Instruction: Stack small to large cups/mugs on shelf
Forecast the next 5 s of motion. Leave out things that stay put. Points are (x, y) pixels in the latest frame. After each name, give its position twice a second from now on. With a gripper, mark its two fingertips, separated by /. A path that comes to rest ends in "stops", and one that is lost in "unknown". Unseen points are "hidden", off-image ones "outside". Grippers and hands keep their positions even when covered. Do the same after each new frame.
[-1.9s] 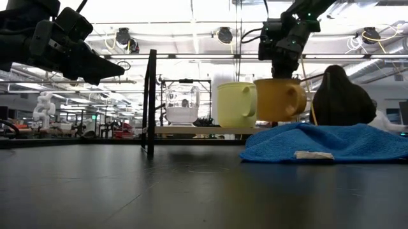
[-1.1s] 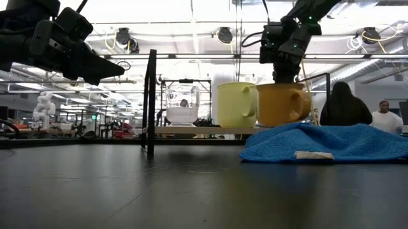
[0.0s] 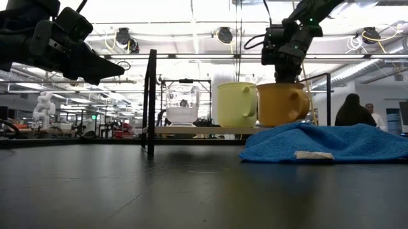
orange mug: (283, 105) (279, 108) (278, 108) (277, 108) stops
left gripper: (124, 72)/(123, 69) (124, 73)/(123, 70) (123, 75)/(122, 72) (123, 76)/(122, 73) (123, 76)/(122, 73) (123, 76)/(122, 73) (123, 75)/(122, 72) (123, 75)/(122, 72) (122, 66)/(122, 63) (115, 34)/(115, 31) (105, 35)/(105, 32)
right gripper: (284, 101)/(282, 102) (278, 104)/(276, 105) (277, 104)/(275, 105) (276, 102)/(272, 104) (273, 94)/(269, 97) (265, 60)/(264, 62) (256, 25)/(259, 27) (252, 11)/(257, 13) (252, 10)/(256, 13) outside (323, 29)/(325, 31)

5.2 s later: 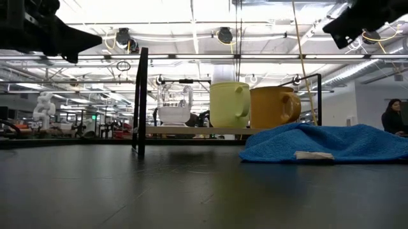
left gripper: (101, 42)/(101, 38) (100, 48)/(100, 45) (102, 54)/(102, 51) (105, 59)/(105, 56) (105, 65)/(104, 62) (98, 73)/(98, 70) stops
right gripper: (323, 29)/(325, 31) (324, 35)/(325, 38) (317, 46)/(318, 48) (311, 60)/(312, 62) (308, 70)/(309, 73) (315, 67)/(316, 70) (313, 60)/(314, 62) (313, 55)/(314, 58) stops

